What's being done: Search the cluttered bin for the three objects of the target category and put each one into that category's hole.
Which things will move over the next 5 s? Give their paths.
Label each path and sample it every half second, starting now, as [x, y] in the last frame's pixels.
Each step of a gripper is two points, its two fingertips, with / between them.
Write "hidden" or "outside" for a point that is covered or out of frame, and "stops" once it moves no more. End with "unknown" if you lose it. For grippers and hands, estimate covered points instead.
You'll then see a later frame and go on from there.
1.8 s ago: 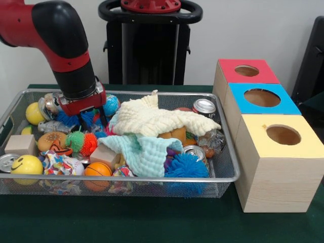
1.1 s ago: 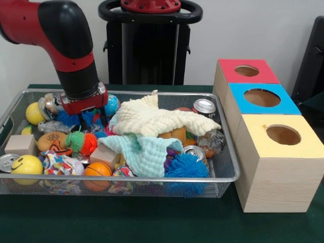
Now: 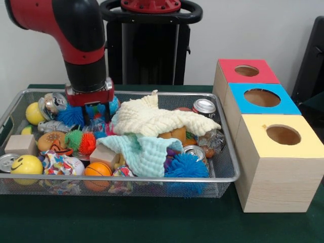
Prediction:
crushed clear plastic bottle: [94, 127] [97, 114] [98, 101] [107, 107] [89, 125] stops
green and orange spiky toy: [81, 141] [81, 141] [81, 141] [81, 141] [81, 141] [81, 141] [81, 141] [86, 137] [87, 136] [84, 137] [84, 137]
gripper: [103, 123]/[90, 126] [107, 110]/[94, 111] [106, 98]/[96, 98] [120, 92]/[113, 91] [149, 87]/[149, 87] [156, 85]/[156, 85] [112, 130]/[112, 130] [118, 142]/[118, 142] [122, 140]/[122, 140] [117, 125]/[117, 125] [109, 115]/[109, 115]

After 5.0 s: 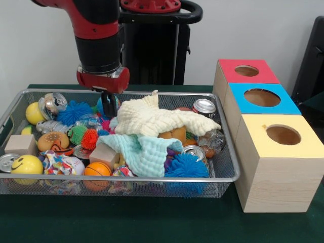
gripper: [109, 115]/[109, 115] [107, 115]/[107, 115] [112, 116]/[96, 113] [106, 116]/[90, 113] [107, 112]/[92, 109] [118, 117]/[103, 114] [126, 117]/[110, 115] [109, 113]/[93, 111] [82, 110]/[68, 107] [87, 120]/[73, 117] [86, 124]/[72, 121]

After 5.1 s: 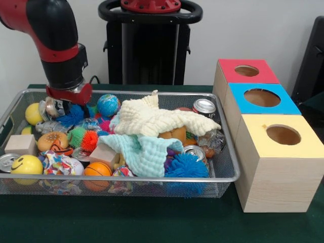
green and orange spiky toy: [84, 139] [84, 138] [84, 140] [85, 139] [86, 140] [90, 141] [90, 142] [87, 144] [84, 140] stops
gripper: [85, 123]/[71, 120] [86, 113]/[72, 110] [86, 120]/[70, 117] [80, 125]/[66, 122] [80, 129]/[65, 125] [82, 128]/[66, 125] [81, 121]/[65, 117] [80, 122]/[62, 119] [91, 132]/[73, 129] [93, 138]/[76, 134] [96, 131]/[79, 127]

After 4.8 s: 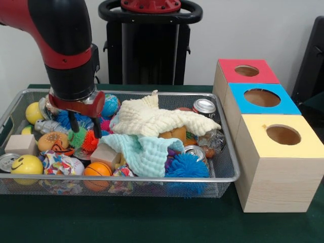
gripper: [93, 137]/[76, 133] [99, 127]/[82, 123] [96, 126]/[79, 121] [92, 130]/[75, 125] [94, 134]/[77, 129] [99, 137]/[83, 133] [98, 144]/[82, 140] [93, 138]/[76, 133] [91, 128]/[74, 124] [97, 136]/[81, 132] [93, 144]/[77, 140]

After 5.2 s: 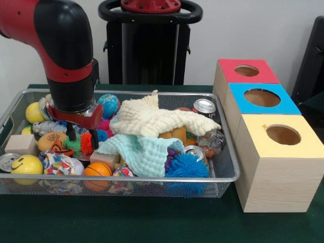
green and orange spiky toy: [79, 143] [79, 144] [81, 142] [83, 139] [82, 139] [82, 140] [84, 139] [84, 139] [84, 138] [85, 137] [82, 138]
gripper: [90, 147]/[74, 143] [90, 149]/[73, 145] [92, 141]/[76, 137] [99, 122]/[83, 118] [96, 129]/[80, 125] [96, 144]/[81, 139] [100, 143]/[84, 138] [100, 133]/[85, 129] [105, 135]/[89, 131] [112, 142]/[96, 139] [96, 132]/[82, 129]

